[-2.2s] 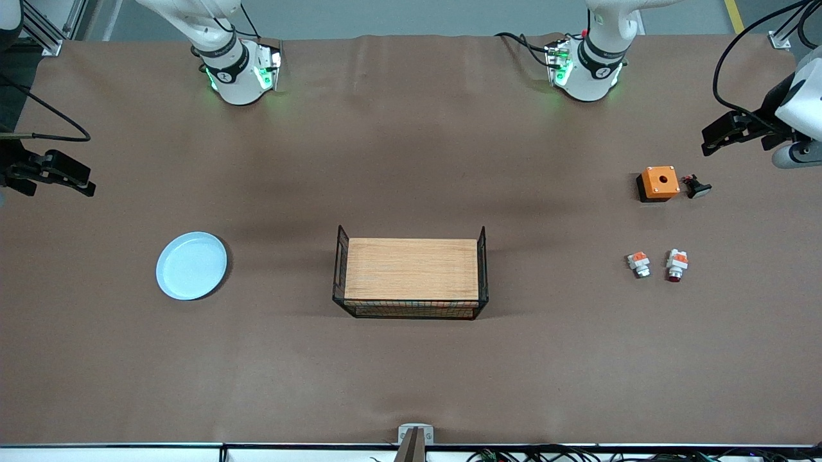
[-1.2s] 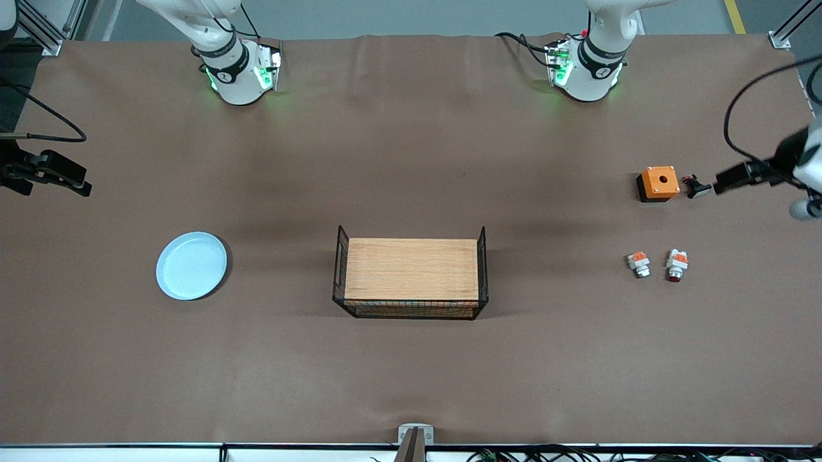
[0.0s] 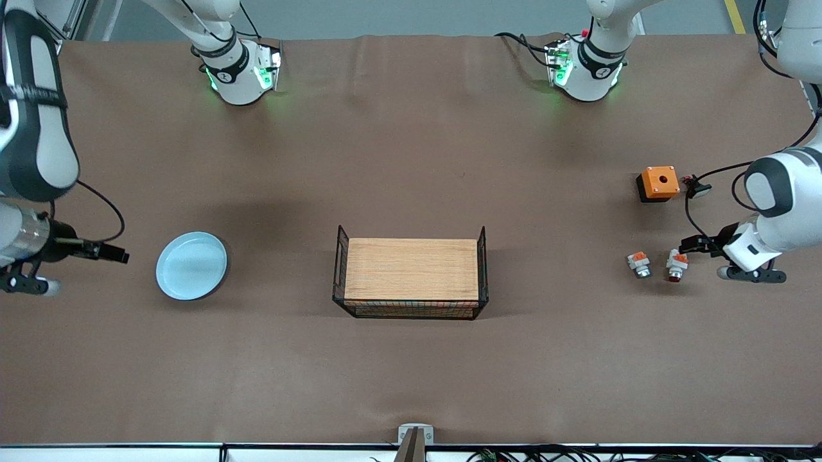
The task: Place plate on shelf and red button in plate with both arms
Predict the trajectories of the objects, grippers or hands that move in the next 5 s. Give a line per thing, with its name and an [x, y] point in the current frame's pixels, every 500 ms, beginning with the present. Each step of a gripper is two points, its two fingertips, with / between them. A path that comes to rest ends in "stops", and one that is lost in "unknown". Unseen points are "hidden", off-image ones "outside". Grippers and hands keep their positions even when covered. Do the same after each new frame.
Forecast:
light blue plate: [193, 266] [193, 266] [193, 266] [193, 266] [193, 266] [191, 269] [190, 274] [182, 266] [171, 251] [176, 210] [261, 164]
red push button: [677, 264] [677, 264] [677, 264] [684, 263] [695, 260] [681, 256] [674, 255] [671, 252] [663, 246] [641, 243] [629, 240]
robot's left gripper: [683, 251]/[712, 254] [671, 257]/[695, 261] [671, 258]/[685, 261] [678, 256]/[693, 259] [692, 247]/[708, 251] [666, 244]/[684, 248] [664, 242]/[682, 245] [659, 239]/[677, 243] [655, 231]/[674, 235] [629, 227]/[648, 228] [614, 226]/[632, 225]
robot's right gripper: [86, 252]/[125, 258] [112, 281]/[146, 285] [125, 276]/[158, 281] [140, 272]/[168, 275] [150, 273]/[167, 274] [154, 272]/[161, 272] [156, 273]/[157, 273] [150, 273]/[151, 273] [128, 250]/[129, 250] [131, 196]/[132, 196] [212, 133]/[213, 133]

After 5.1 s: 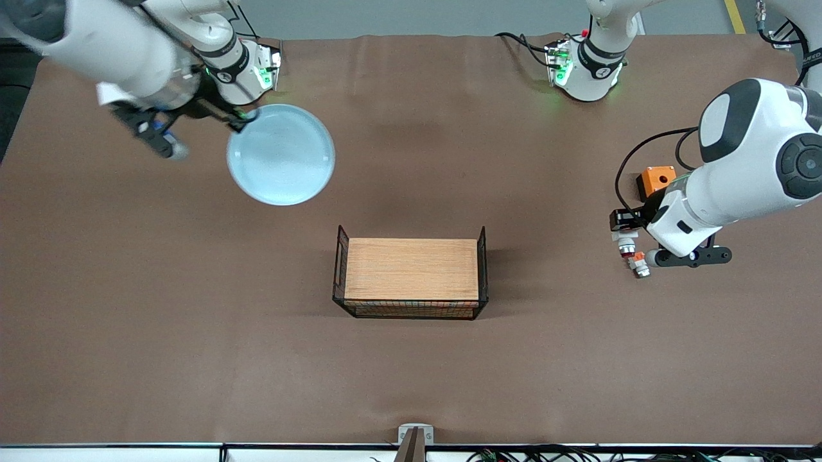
light blue plate: [281, 154] [350, 173] [391, 195] [405, 216] [409, 236] [414, 248] [414, 254] stops
red push button: [627, 240] [619, 239] [605, 237] [596, 237] [592, 237] [587, 237] [562, 233] [506, 229] [455, 237] [432, 242] [416, 236]
robot's left gripper: [613, 227]/[632, 226] [604, 226]/[622, 224] [595, 226]/[613, 223] [580, 226]/[598, 222] [580, 226]/[597, 223] [577, 226]/[595, 223] [553, 224]/[572, 219] [489, 213]/[506, 206] [434, 231]/[450, 222] [424, 235]/[439, 226] [408, 240]/[431, 226]
robot's right gripper: [243, 121]/[244, 122] [336, 128]/[336, 130] [387, 154]/[387, 155] [403, 173]/[403, 174] [407, 196]/[407, 198] [410, 207]/[410, 208] [412, 214]/[412, 215] [412, 213]/[413, 227] [408, 200]/[410, 231] [338, 169]/[352, 201] [231, 173]/[262, 198]

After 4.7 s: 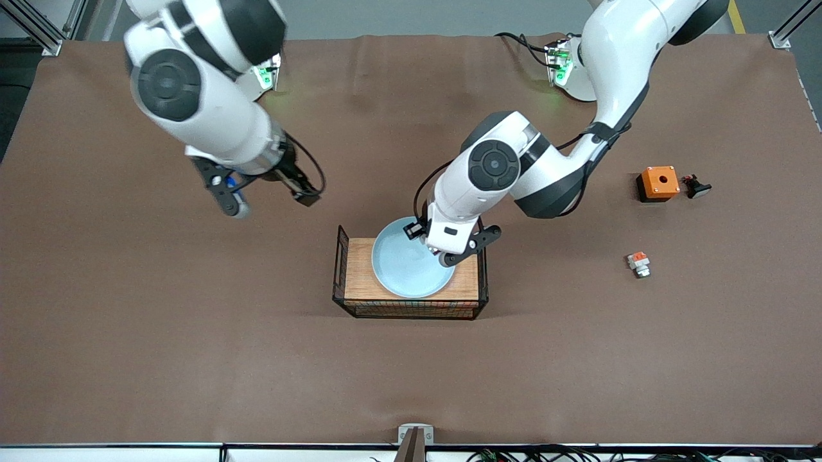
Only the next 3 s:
red push button: [425, 240] [410, 234] stops
robot's left gripper: [416, 233]/[430, 225] [408, 249]/[440, 229] [522, 266]/[551, 235] [677, 234]/[719, 209] [708, 182]/[762, 166] [715, 158]/[768, 148] [708, 150]/[762, 143]
robot's right gripper: [294, 164]/[316, 194] [180, 187]/[216, 206] [89, 189]/[134, 192] [79, 172]/[128, 173] [78, 158]/[129, 163] [46, 161]/[100, 163] [31, 162]/[86, 162]

